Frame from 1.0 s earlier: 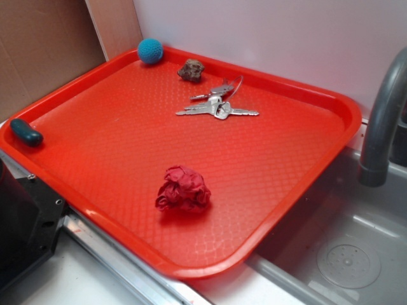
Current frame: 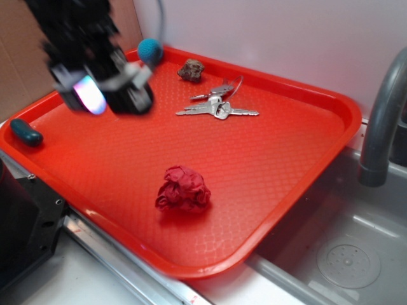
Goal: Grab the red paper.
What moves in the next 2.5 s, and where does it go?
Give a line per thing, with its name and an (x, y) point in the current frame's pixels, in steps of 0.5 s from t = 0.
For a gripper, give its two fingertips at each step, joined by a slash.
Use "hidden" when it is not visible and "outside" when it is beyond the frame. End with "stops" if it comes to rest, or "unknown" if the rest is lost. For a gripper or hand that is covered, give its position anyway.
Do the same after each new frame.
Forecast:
crumpled red paper: (183, 190) (191, 190) (180, 170) (141, 119) (102, 68) (71, 28)
robot's right gripper: (106, 96)/(146, 92) (177, 156)/(214, 161) (200, 178)/(231, 186) (181, 185)/(201, 199) (139, 115)/(158, 127) outside

